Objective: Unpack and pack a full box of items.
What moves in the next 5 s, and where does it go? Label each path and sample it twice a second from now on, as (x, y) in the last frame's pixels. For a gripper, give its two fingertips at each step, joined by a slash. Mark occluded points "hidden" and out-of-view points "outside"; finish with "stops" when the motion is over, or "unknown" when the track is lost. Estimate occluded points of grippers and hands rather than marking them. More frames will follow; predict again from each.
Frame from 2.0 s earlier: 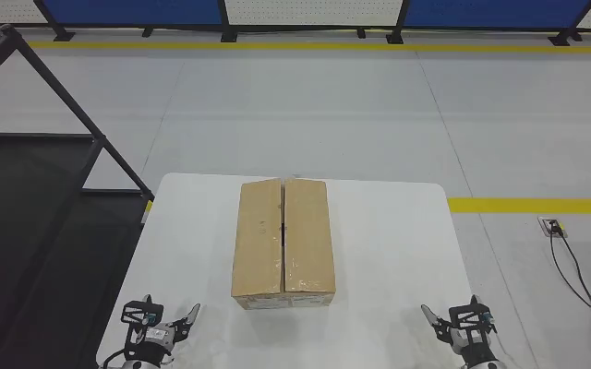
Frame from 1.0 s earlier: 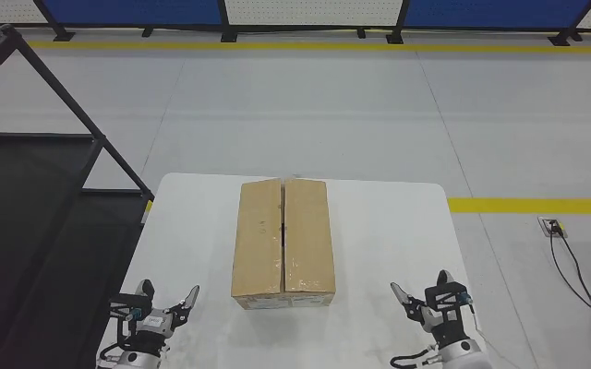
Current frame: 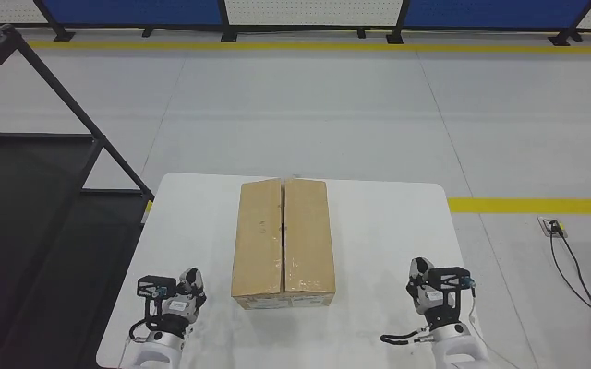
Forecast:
brown cardboard box: (284, 244) (289, 245) (299, 244) (305, 243) (310, 241) (311, 241) (311, 241) (311, 241) (315, 235) (317, 233) (319, 232)
clear packing tape strip: (289, 177) (289, 177) (284, 178) (280, 180) (276, 181) (275, 182) (275, 182) (275, 182) (273, 183) stops
robot's left gripper: (197, 269)/(199, 269) (242, 281)/(243, 281) (259, 286)/(260, 286) (279, 290)/(279, 291) (310, 299)/(311, 299) (218, 264)/(219, 264) (207, 248)/(208, 248) (207, 229)/(208, 229) (211, 226)/(212, 226) (219, 226)/(220, 226) (238, 222)/(238, 222)
robot's right gripper: (410, 259)/(414, 259) (397, 260)/(398, 260) (401, 263)/(402, 263) (405, 270)/(406, 270) (398, 284)/(399, 284) (361, 300)/(361, 300) (320, 319)/(320, 318) (306, 309)/(307, 309) (330, 297)/(331, 297) (350, 286)/(350, 286) (363, 294)/(363, 294)

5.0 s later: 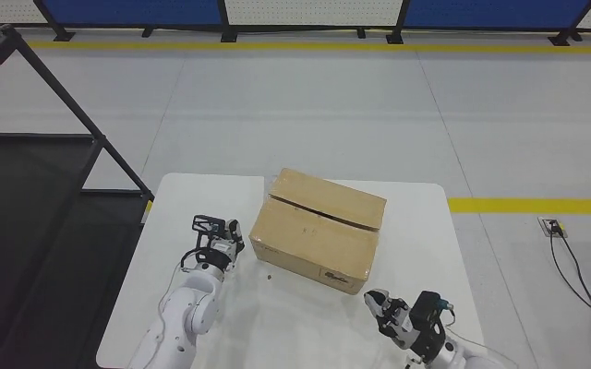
brown cardboard box: (319, 232) (320, 232) (325, 231) (331, 230) (331, 230) (331, 230) (329, 233) (328, 239) (333, 242) stops
robot's left gripper: (238, 222)/(238, 222) (250, 222)/(251, 222) (258, 228)/(259, 228) (265, 240)/(266, 240) (253, 242)/(254, 242) (226, 239)/(256, 248) (211, 234)/(253, 238) (225, 233)/(270, 242) (234, 238)/(278, 251) (230, 245)/(270, 265) (245, 257)/(283, 286)
robot's right gripper: (363, 294)/(363, 294) (368, 295)/(395, 267) (374, 278)/(404, 258) (402, 236)/(416, 232) (393, 226)/(399, 223) (396, 239)/(387, 228) (390, 287)/(379, 258) (388, 309)/(383, 278) (390, 306)/(386, 278) (385, 295)/(384, 274) (392, 287)/(382, 266)

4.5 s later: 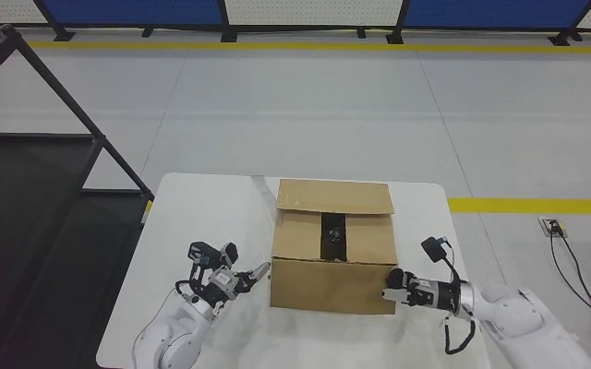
brown cardboard box: (333, 242) (333, 242) (333, 242) (333, 242) (335, 238) (335, 233) stops
robot's left gripper: (230, 245)/(270, 265) (245, 257)/(283, 286) (246, 258)/(283, 286) (246, 256)/(284, 285) (247, 257)/(285, 286) (246, 257)/(284, 286) (246, 259)/(283, 288) (257, 258)/(293, 288) (252, 260)/(288, 288) stops
robot's right gripper: (385, 295)/(384, 274) (392, 287)/(382, 266) (407, 258)/(385, 250) (379, 215)/(372, 232) (371, 185)/(367, 209) (369, 149)/(370, 176) (360, 136)/(367, 166) (359, 135)/(365, 167) (348, 133)/(365, 164) (338, 142)/(358, 173) (352, 121)/(365, 152)

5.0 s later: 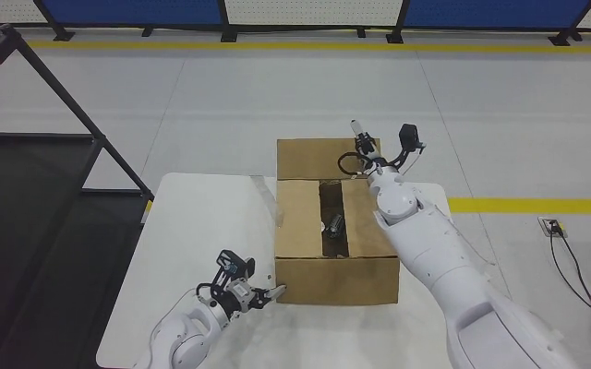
brown cardboard box: (335, 229) (335, 229) (335, 229) (335, 229) (335, 229) (331, 231) (326, 233) (321, 235) stops
clear packing tape strip: (264, 194) (264, 194) (264, 194) (264, 194) (264, 194) (261, 196) (258, 198) stops
robot's left gripper: (250, 260)/(286, 289) (241, 263)/(277, 291) (219, 255)/(258, 276) (210, 248)/(249, 265) (210, 251)/(249, 268) (207, 250)/(246, 267) (199, 250)/(239, 265) (195, 251)/(235, 265) (196, 252)/(236, 267) (201, 222)/(222, 213) (207, 219)/(222, 204)
robot's right gripper: (352, 121)/(365, 152) (348, 124)/(367, 155) (345, 126)/(357, 157) (314, 175)/(327, 194) (309, 188)/(326, 205) (301, 211)/(317, 221) (300, 225)/(301, 225) (291, 227)/(292, 227) (298, 208)/(314, 219) (340, 207)/(343, 217) (344, 210)/(348, 219)

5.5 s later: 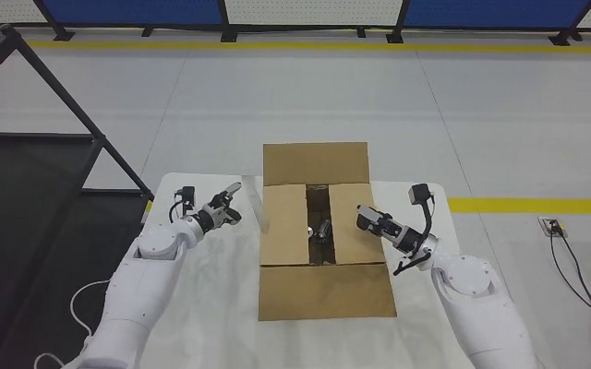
clear packing tape strip: (254, 200) (255, 200) (249, 200) (243, 201) (237, 201) (238, 204) (237, 208) (231, 218) (232, 223) (232, 227) (233, 230)
robot's left gripper: (235, 215)/(238, 182) (247, 207)/(247, 178) (250, 198)/(250, 188) (240, 188)/(240, 187) (231, 195)/(231, 194) (232, 213)/(229, 195) (230, 220)/(225, 194) (217, 229)/(215, 207) (216, 235)/(213, 214) (204, 241)/(200, 221) (200, 248)/(203, 230)
robot's right gripper: (360, 207)/(361, 215) (368, 206)/(369, 215) (368, 206)/(370, 216) (366, 205)/(368, 215) (358, 203)/(362, 211) (353, 201)/(358, 210) (349, 201)/(354, 210) (335, 195)/(342, 205) (313, 196)/(321, 205) (292, 206)/(305, 211) (246, 226)/(268, 222)

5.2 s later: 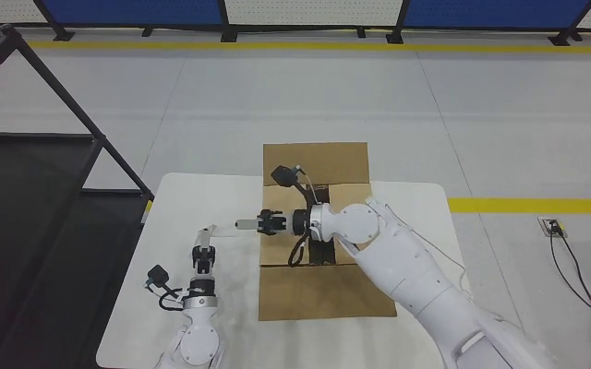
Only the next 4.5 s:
brown cardboard box: (321, 235) (321, 235) (321, 235) (321, 235) (321, 235) (321, 235) (321, 235) (321, 235) (316, 235) (309, 236)
robot's left gripper: (202, 248)/(205, 230) (205, 248)/(207, 231) (203, 248)/(204, 232) (199, 248)/(198, 234) (192, 247)/(189, 233) (187, 248)/(182, 233) (195, 243)/(197, 234) (201, 244)/(207, 240) (204, 244)/(213, 238) (206, 249)/(221, 250)
robot's right gripper: (237, 225)/(262, 221) (222, 226)/(255, 224) (225, 221)/(260, 223) (226, 219)/(260, 223) (225, 217)/(258, 220) (226, 217)/(255, 218) (247, 219)/(264, 212) (294, 210)/(314, 216) (282, 226)/(305, 230) (267, 214)/(285, 218)

